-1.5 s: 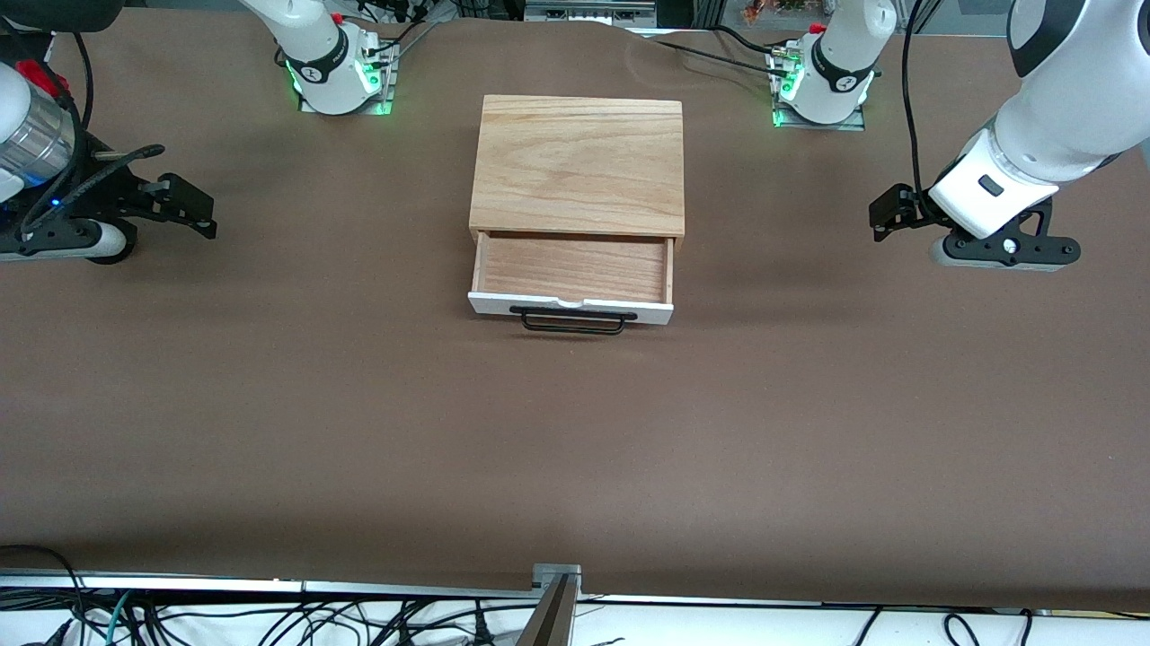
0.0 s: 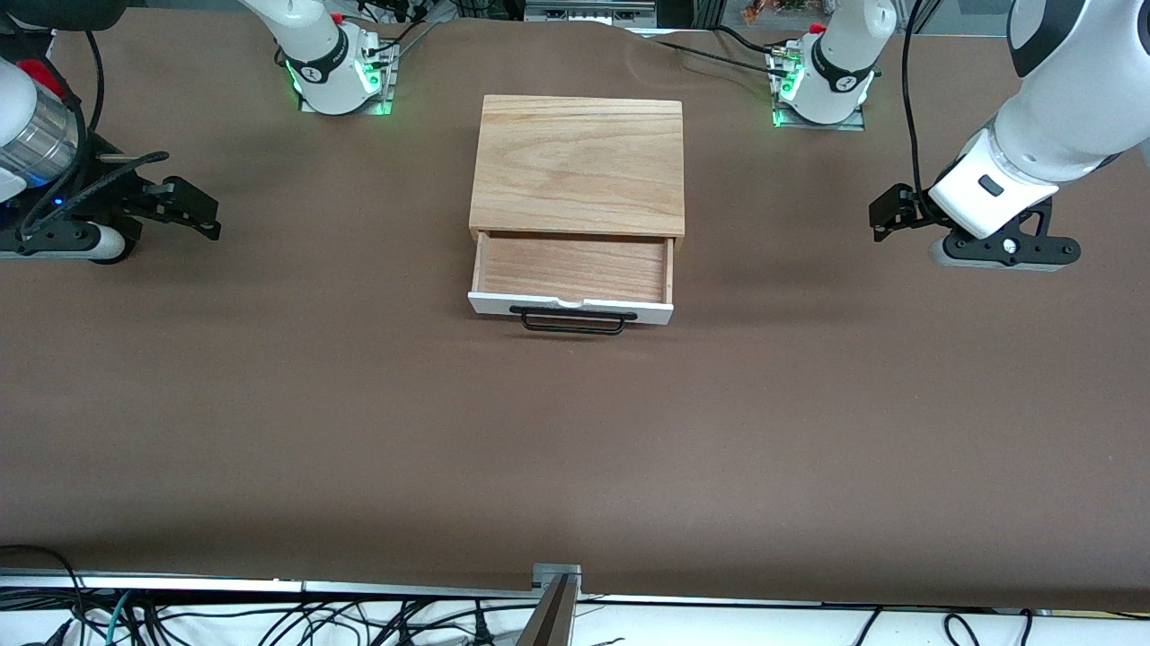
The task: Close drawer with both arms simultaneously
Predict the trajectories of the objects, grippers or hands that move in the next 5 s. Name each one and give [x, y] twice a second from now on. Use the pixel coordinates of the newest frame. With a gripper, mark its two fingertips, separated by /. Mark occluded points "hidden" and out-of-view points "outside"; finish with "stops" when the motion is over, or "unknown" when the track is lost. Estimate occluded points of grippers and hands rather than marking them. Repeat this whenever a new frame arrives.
robot's left gripper: [876, 235]/[946, 239] [876, 235]/[946, 239] [876, 235]/[946, 239] [876, 235]/[946, 239] [876, 235]/[946, 239] [843, 243]/[907, 249] [747, 307]/[798, 315] [669, 342]/[713, 348] [624, 339]/[664, 351] [607, 320]/[646, 332] [606, 298]/[644, 311]
robot's right gripper: [143, 234]/[215, 234] [143, 234]/[215, 234] [143, 234]/[215, 234] [144, 234]/[215, 234] [144, 234]/[215, 234] [166, 239]/[236, 237] [276, 266]/[341, 255] [422, 327]/[473, 313] [477, 329]/[522, 318] [490, 320]/[535, 310] [490, 306]/[534, 295]

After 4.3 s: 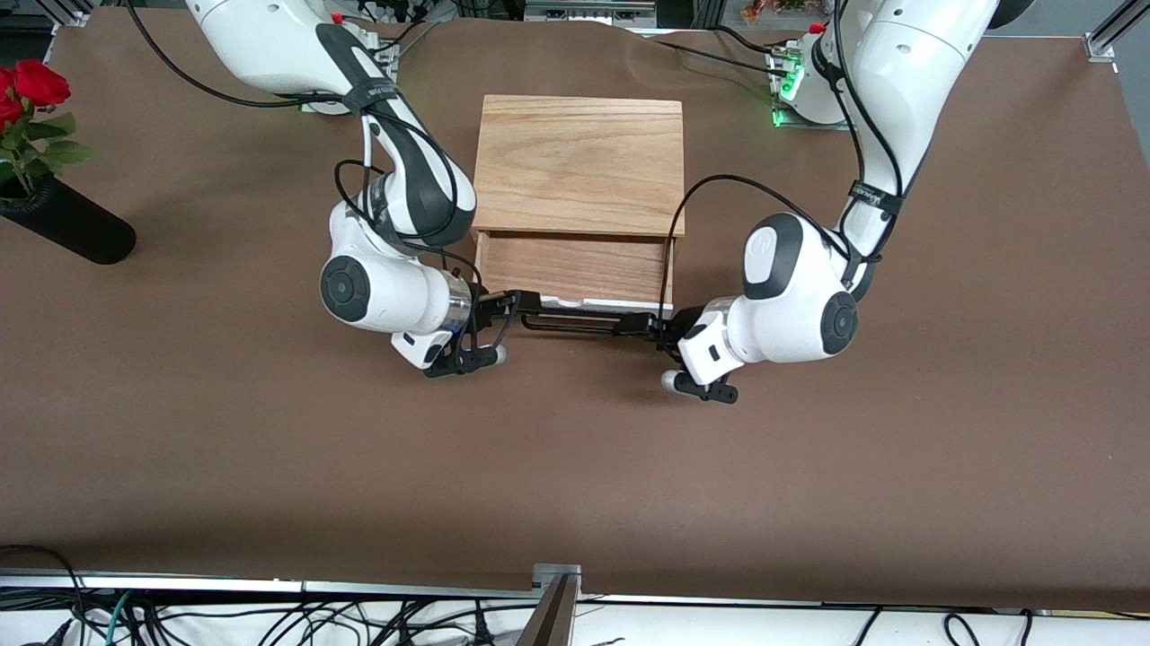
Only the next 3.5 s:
white-fronted wooden drawer: [573, 248] [574, 235] [575, 218] [577, 196] stops
robot's left gripper: [614, 330]/[654, 343] [605, 308]/[644, 321] [607, 278]/[645, 291] [608, 243]/[646, 258] [610, 238]/[648, 252] [656, 280]/[695, 295] [785, 316]/[840, 337] [903, 303]/[974, 318]
robot's right gripper: [490, 321]/[535, 310] [490, 315]/[535, 305] [492, 289]/[536, 278] [499, 256]/[541, 245] [486, 256]/[529, 245] [407, 298]/[454, 288] [269, 315]/[330, 305] [182, 280]/[248, 274]

